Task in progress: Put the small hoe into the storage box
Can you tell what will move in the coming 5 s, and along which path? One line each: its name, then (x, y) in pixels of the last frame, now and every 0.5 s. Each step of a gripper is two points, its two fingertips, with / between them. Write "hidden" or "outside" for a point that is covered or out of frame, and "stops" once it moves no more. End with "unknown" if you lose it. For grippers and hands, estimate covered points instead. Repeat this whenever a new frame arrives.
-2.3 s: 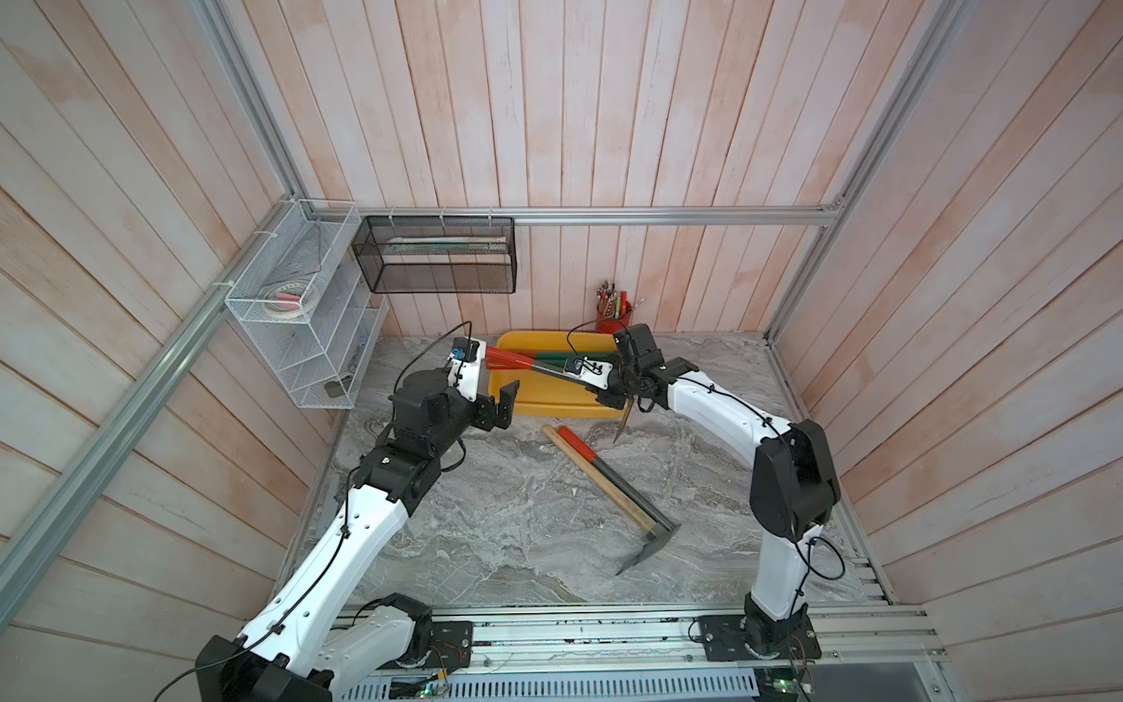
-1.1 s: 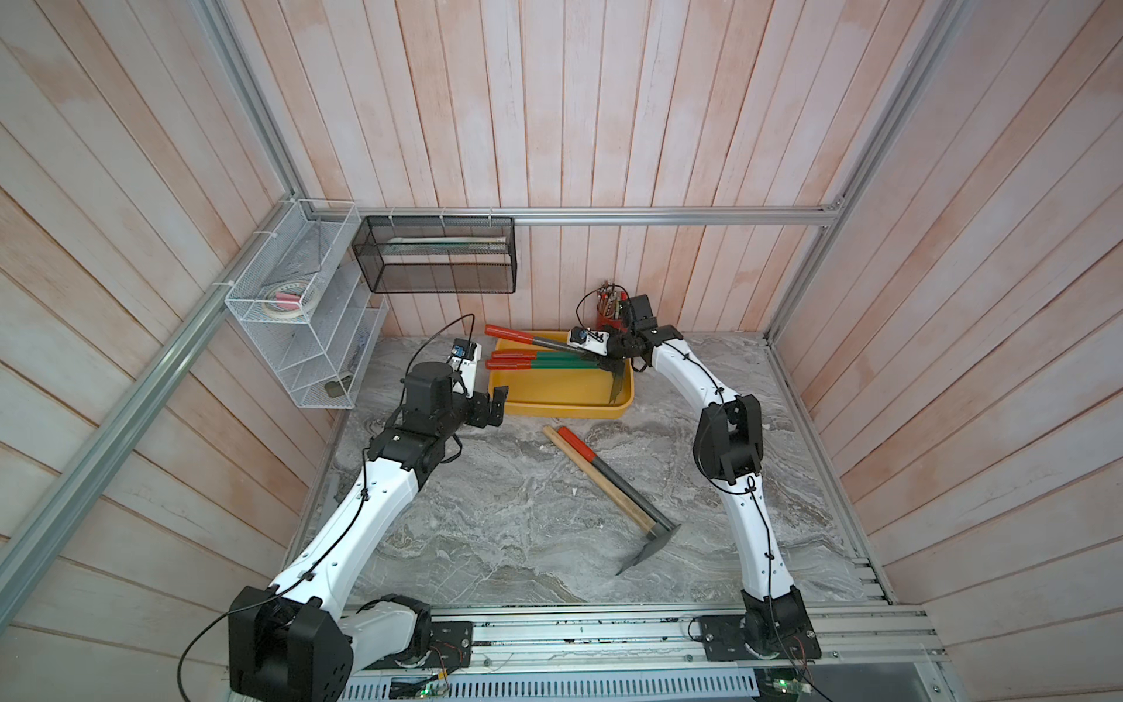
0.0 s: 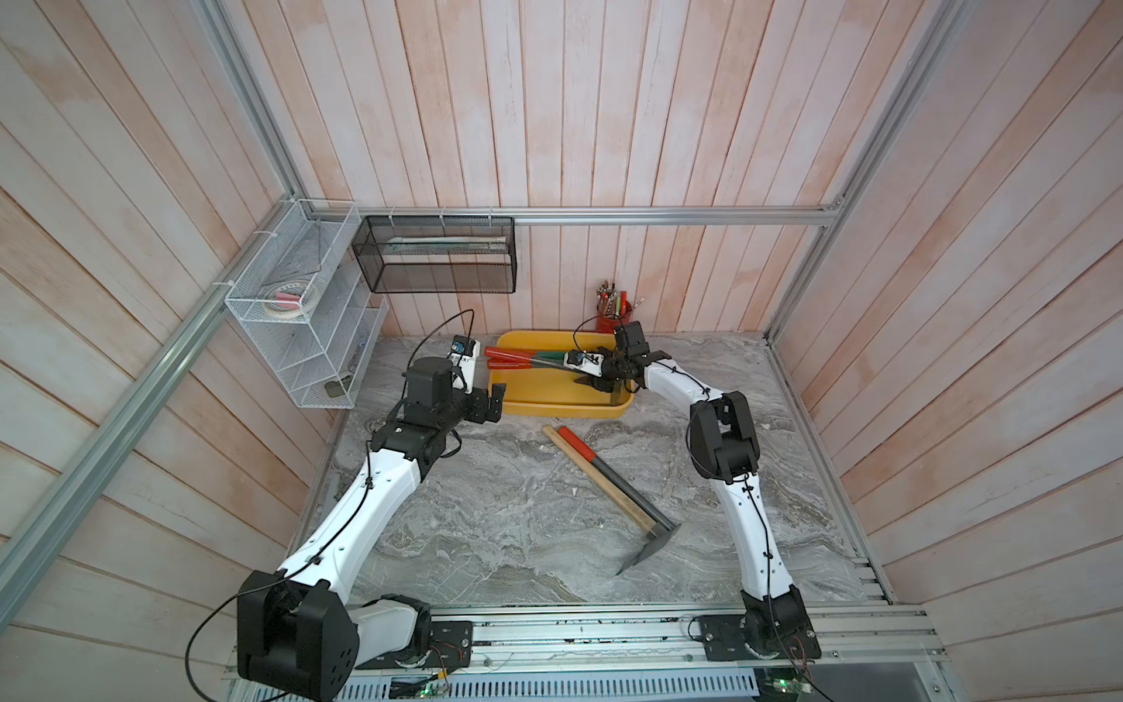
robot's left gripper: (460, 377)/(504, 387) (459, 377)/(503, 387) (472, 366)/(513, 374) (509, 350)/(516, 351) (515, 327)/(519, 328) (515, 338)/(518, 338) (513, 353)/(513, 353) (512, 368)/(512, 368) (477, 366)/(503, 362) (481, 339)/(511, 348) (501, 339)/(521, 365)
robot's right gripper: (574, 381)/(576, 366) (571, 357)/(577, 337) (578, 339)/(588, 325) (624, 372)/(625, 372) (624, 400)/(625, 400) (624, 401)/(624, 401) (624, 406)/(624, 406) (610, 407)/(610, 407) (586, 385)/(592, 384) (583, 399)/(588, 398) (592, 410)/(597, 409)

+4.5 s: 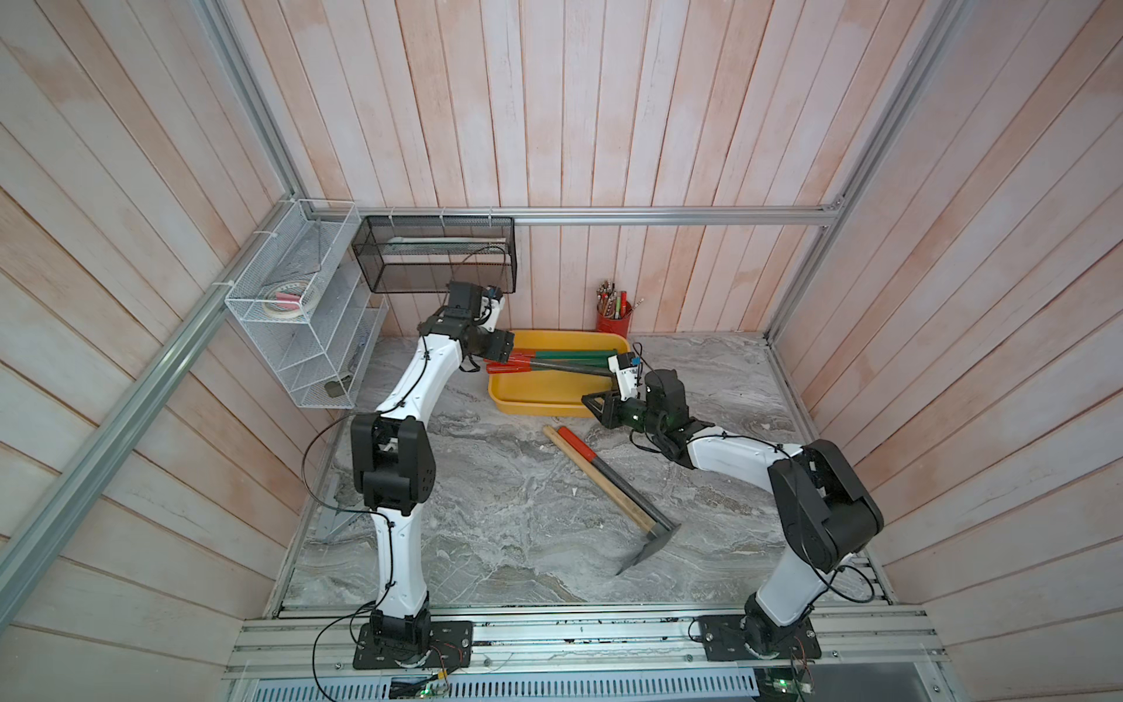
robot's left gripper: (481, 339)/(511, 348) (501, 339)/(521, 365) (511, 347)/(525, 371) (516, 353)/(522, 365) (520, 357)/(525, 369) (521, 342)/(534, 364) (543, 331)/(556, 357) (544, 340)/(555, 365) (546, 352)/(555, 372) stops
robot's right gripper: (583, 399)/(588, 398) (592, 410)/(597, 409) (595, 410)/(599, 409) (593, 414)/(597, 413) (593, 413)/(597, 413) (599, 411)/(604, 410) (641, 383)/(646, 385) (643, 383)/(648, 385) (640, 392)/(644, 394) stops

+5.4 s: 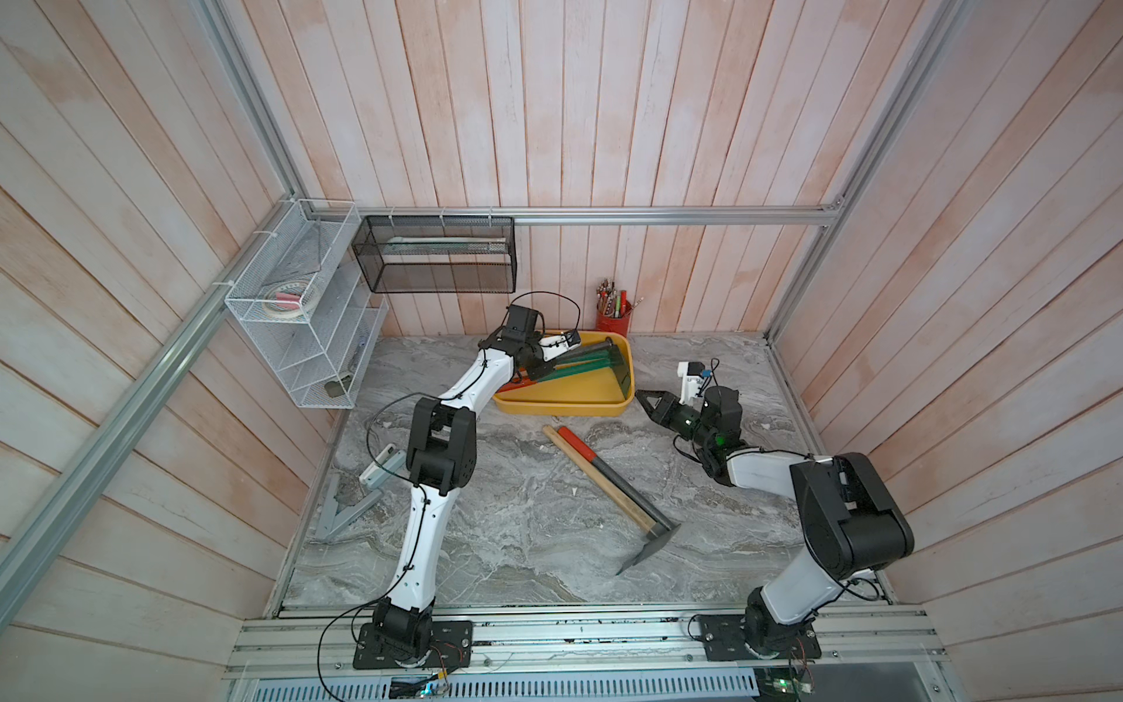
small hoe with red grip and grey shaft: (565, 358) (564, 360) (566, 373) (568, 386) (565, 385) (562, 384) (558, 383) stops
robot's left gripper: (552, 353)/(555, 361) (553, 349)/(557, 356) (561, 379)/(565, 386) (556, 366)/(567, 383) (554, 356)/(565, 365) (560, 393)/(561, 393) (552, 388)/(553, 388) stops
robot's right gripper: (637, 393)/(641, 395) (636, 396)/(640, 398) (637, 402)/(641, 404) (635, 401)/(639, 403) (628, 403)/(632, 405) (603, 383)/(608, 383) (599, 385)/(603, 384) (597, 396)/(601, 396) stops

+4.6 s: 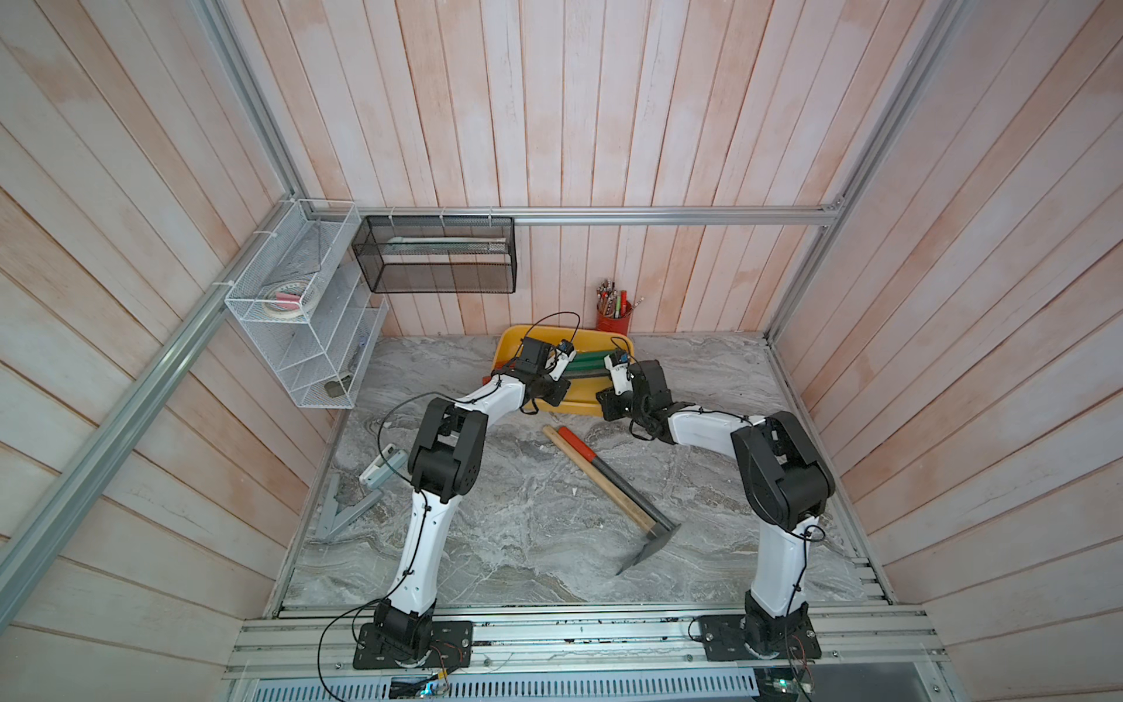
small hoe with red grip and grey shaft: (625, 491) (625, 491) (625, 491) (625, 491) (625, 491) (625, 491) (626, 491) (632, 497) (623, 464) (619, 451) (622, 442)
wooden-handled hoe: (612, 497) (612, 497) (612, 497) (612, 497) (612, 497) (612, 497) (609, 500) (588, 497) stops
robot's left gripper: (561, 385)/(562, 385) (555, 384)/(555, 384) (551, 363)/(551, 363) (511, 370)/(528, 372) (496, 380)/(536, 385) (494, 377)/(535, 383) (493, 378)/(535, 386) (501, 385)/(540, 392) (528, 391)/(559, 405) (557, 395)/(590, 424) (561, 399)/(591, 435)
robot's right gripper: (597, 397)/(600, 396) (599, 399)/(603, 398) (621, 363)/(630, 361) (602, 445)/(619, 435) (610, 487)/(626, 475) (609, 479)/(623, 470) (611, 482)/(622, 475) (618, 484)/(626, 480) (621, 454)/(628, 449) (605, 442)/(611, 436) (622, 428)/(628, 424)

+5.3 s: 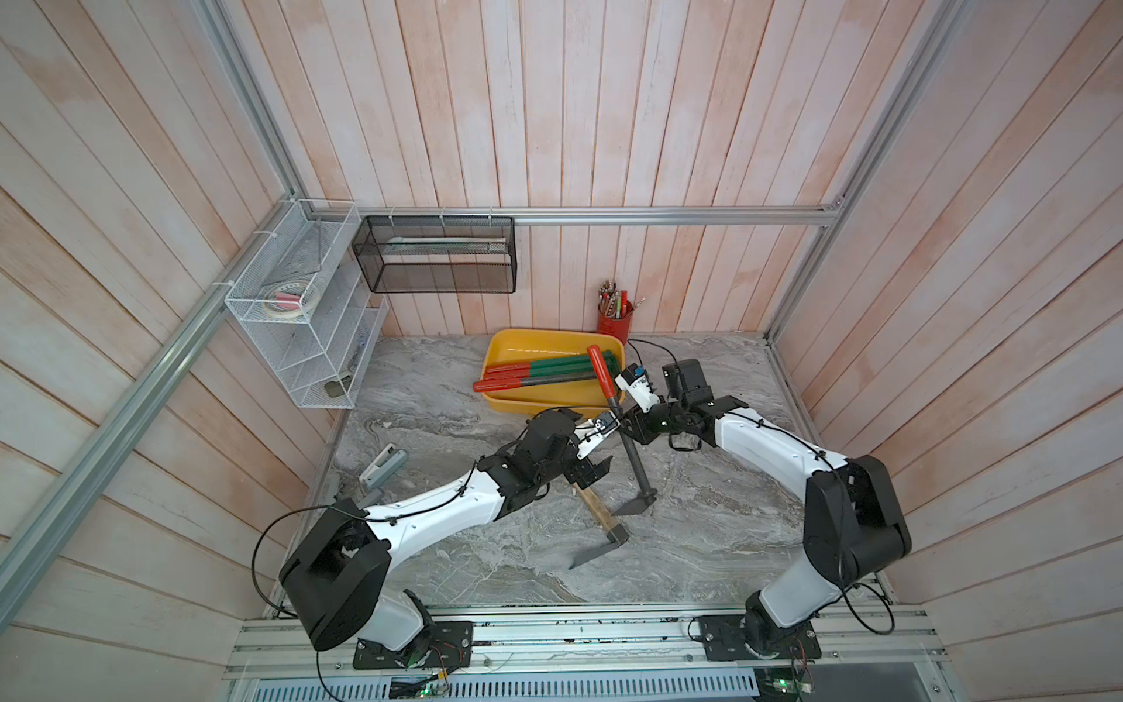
small hoe with red grip and grey shaft: (625, 433) (611, 452) (607, 465) (600, 471) (596, 473) (588, 474) (586, 473) (585, 473) (581, 479) (583, 472) (594, 442)
robot's left gripper: (582, 417)/(609, 456) (553, 395)/(587, 428) (550, 400)/(585, 432) (551, 404)/(586, 434) (586, 383)/(622, 413) (519, 381)/(560, 393) (497, 386)/(537, 390) (496, 386)/(537, 390) (499, 387)/(535, 391) (503, 391)/(539, 397) (541, 396)/(569, 415)
robot's right gripper: (614, 426)/(619, 422) (596, 444)/(602, 439) (586, 465)/(590, 458) (583, 468)/(593, 454) (605, 460)/(621, 456) (614, 509)/(630, 513) (636, 526)/(652, 533) (634, 515)/(649, 522) (647, 501)/(653, 503) (647, 491)/(648, 491) (668, 431)/(669, 431)

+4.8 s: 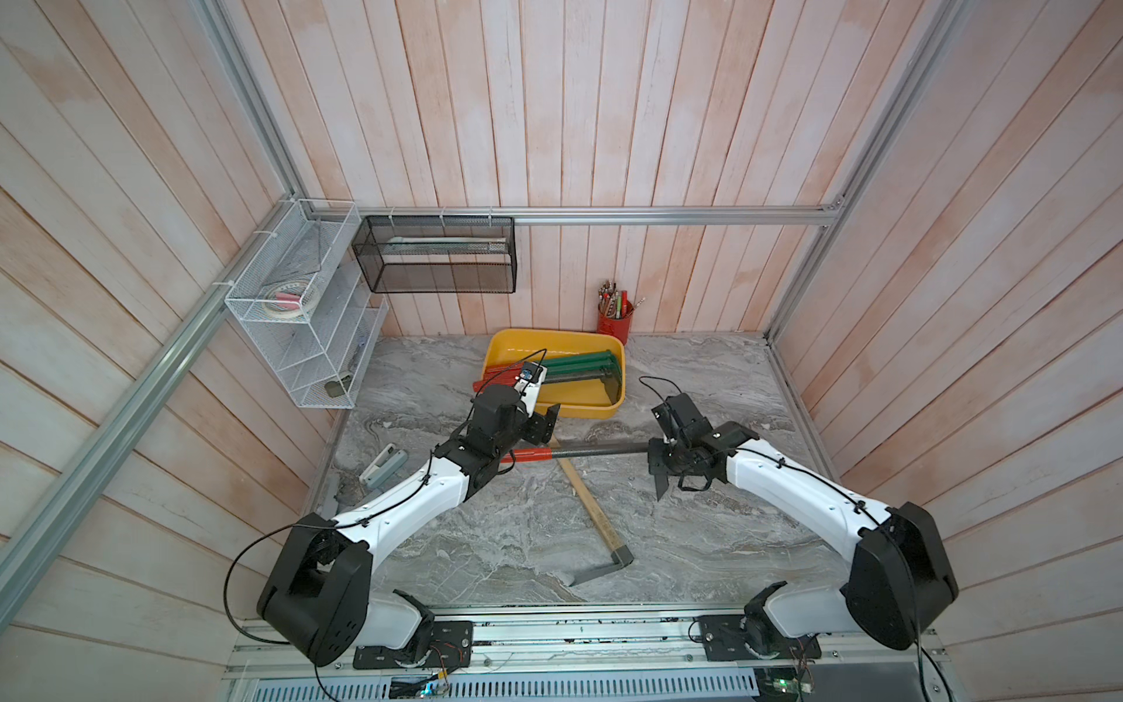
small hoe with red grip and grey shaft: (588, 456) (605, 412) (606, 414) (606, 413) (598, 405) (588, 388) (598, 399) (604, 409) stops
robot's left gripper: (525, 391)/(558, 407) (546, 402)/(572, 427) (546, 403)/(567, 428) (558, 425)/(564, 435) (554, 423)/(560, 433) (549, 416)/(556, 424) (564, 433)/(571, 440) (571, 438)/(577, 444) (573, 443)/(579, 448) (561, 406)/(585, 431) (571, 421)/(578, 430)
robot's right gripper: (660, 460)/(661, 460) (674, 404)/(675, 404) (674, 403)/(676, 402) (672, 399)/(674, 399) (657, 412)/(674, 410) (676, 402)/(696, 397) (672, 399)/(692, 391) (673, 382)/(681, 379) (675, 374)/(676, 373) (666, 364)/(667, 363) (666, 365)/(667, 364)

